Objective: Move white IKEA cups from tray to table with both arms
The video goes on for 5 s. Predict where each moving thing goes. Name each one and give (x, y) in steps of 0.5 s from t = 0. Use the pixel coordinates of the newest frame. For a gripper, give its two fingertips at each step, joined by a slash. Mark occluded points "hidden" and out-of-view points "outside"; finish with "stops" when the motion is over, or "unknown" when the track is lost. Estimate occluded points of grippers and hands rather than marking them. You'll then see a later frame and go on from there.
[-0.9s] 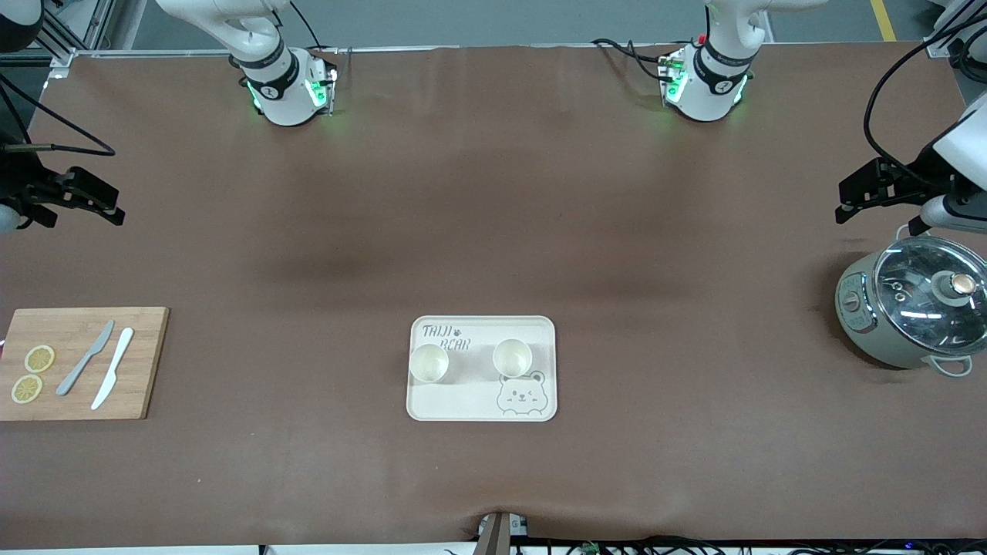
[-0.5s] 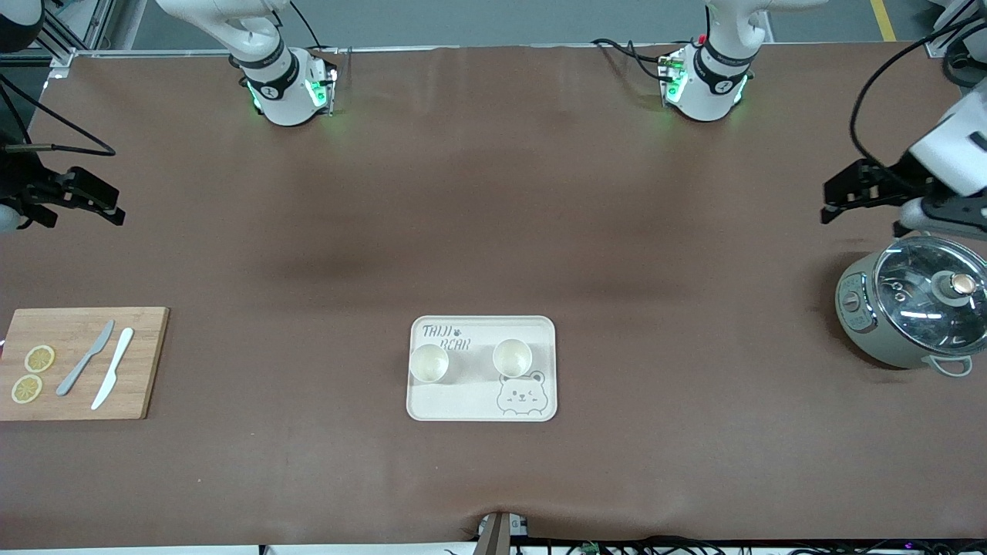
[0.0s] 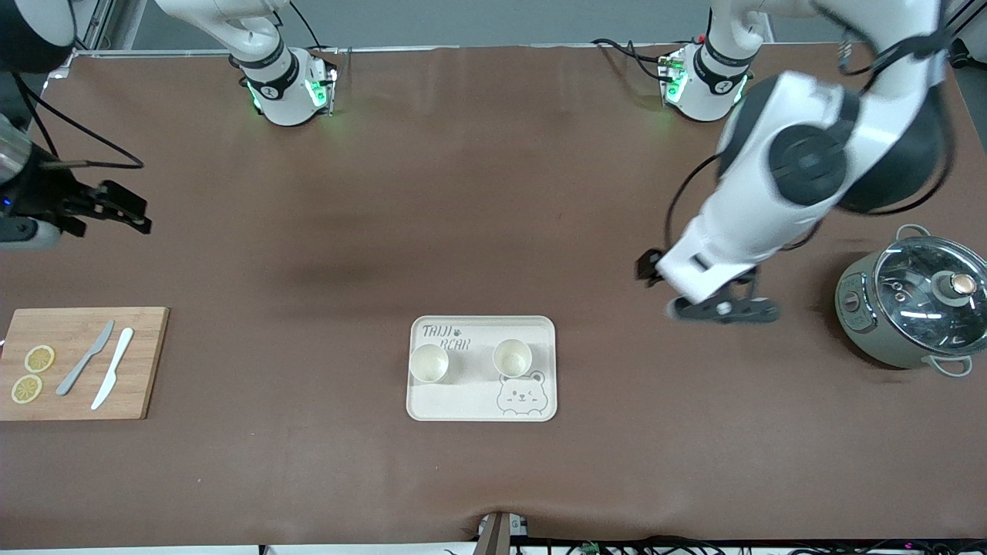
white cup: (429, 364) (429, 364) (429, 364) (429, 364) (429, 364) (429, 364) (429, 364) (404, 379) (348, 398) (297, 398) (247, 399)
white cup: (512, 358) (512, 358) (512, 358) (512, 358) (512, 358) (512, 358) (512, 358) (569, 351) (618, 328) (641, 304) (663, 280)
robot's left gripper: (651, 281)/(708, 284) (567, 329)/(618, 328) (517, 342)/(562, 345) (506, 347)/(548, 350) (514, 356)/(556, 358) (517, 357)/(543, 355) (527, 358)/(529, 358) (586, 356)/(588, 356) (662, 321)/(664, 321) (698, 277)/(699, 278) (693, 273)/(694, 273)
robot's right gripper: (87, 232)/(148, 229) (201, 286)/(254, 286) (293, 323)/(341, 329) (356, 363)/(399, 371) (378, 363)/(419, 370) (392, 360)/(427, 365) (414, 363)/(416, 363) (397, 376)/(398, 376) (310, 407)/(312, 407) (226, 415)/(228, 415) (193, 409)/(195, 409)

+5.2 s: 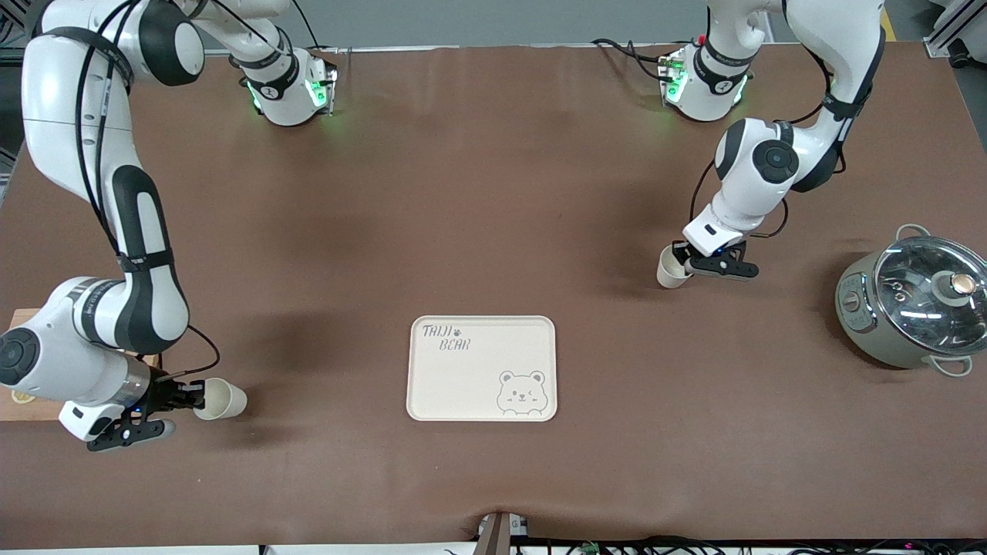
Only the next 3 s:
robot's left gripper: (688, 271)/(689, 271) (677, 272)/(696, 276) (707, 263)/(757, 269) (739, 299)/(793, 305) (805, 250)/(871, 260) (806, 216)/(875, 228) (814, 219)/(882, 229)
robot's right gripper: (199, 405)/(201, 404) (203, 403)/(217, 400) (181, 408)/(223, 397) (138, 405)/(187, 393) (81, 352)/(135, 347) (37, 293)/(96, 293) (37, 246)/(98, 248)

